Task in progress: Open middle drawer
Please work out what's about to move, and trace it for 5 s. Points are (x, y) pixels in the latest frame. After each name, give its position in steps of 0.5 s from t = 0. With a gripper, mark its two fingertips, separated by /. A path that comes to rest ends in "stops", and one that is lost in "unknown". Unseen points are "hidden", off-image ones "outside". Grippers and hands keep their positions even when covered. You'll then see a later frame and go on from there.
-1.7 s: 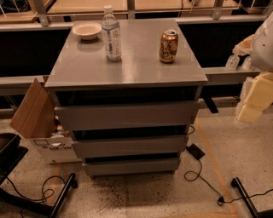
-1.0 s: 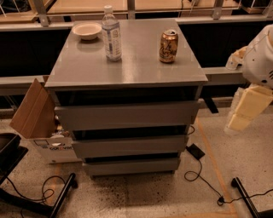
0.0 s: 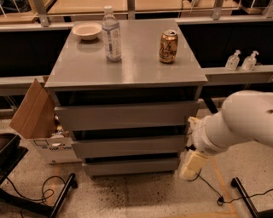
robot gripper: (184, 178)/(190, 120) (174, 174)/(182, 121) (163, 171)/(173, 122) (155, 174)/(163, 124) (149, 174)/(154, 127) (145, 174)/(149, 128) (144, 175)/(146, 130) (142, 174)/(144, 132) (141, 170)/(143, 135) (141, 161)/(142, 141) (141, 157)/(142, 145)

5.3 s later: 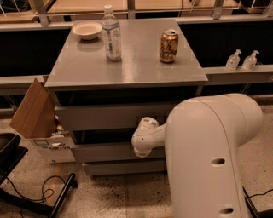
gray drawer: (130, 146) (130, 148) (130, 150) (130, 151) (130, 152) (130, 152) (130, 152) (130, 152) (130, 152) (131, 155) (132, 164)
robot gripper: (142, 155)/(142, 146) (142, 155)/(142, 146) (142, 156)/(143, 146) (142, 158)/(143, 145) (142, 161)/(143, 143) (142, 161)/(143, 144) (142, 161)/(143, 144) (141, 167)/(143, 139) (141, 174)/(143, 135) (143, 179)/(144, 152) (145, 189)/(144, 164)

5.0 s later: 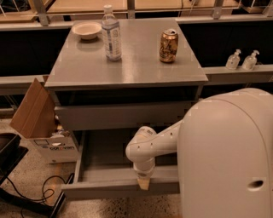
gray drawer: (132, 164) (132, 165) (132, 165) (132, 165) (132, 165) (132, 165) (132, 165) (133, 167) (133, 173) (134, 177) (134, 177)
robot gripper: (145, 189)/(144, 164) (144, 188)/(144, 165) (144, 187)/(143, 165) (144, 179)/(144, 166) (144, 168)/(144, 161) (144, 164)/(145, 159) (145, 170)/(146, 165) (147, 182)/(147, 177) (149, 190)/(149, 186) (152, 193)/(152, 188) (158, 185)/(158, 180)

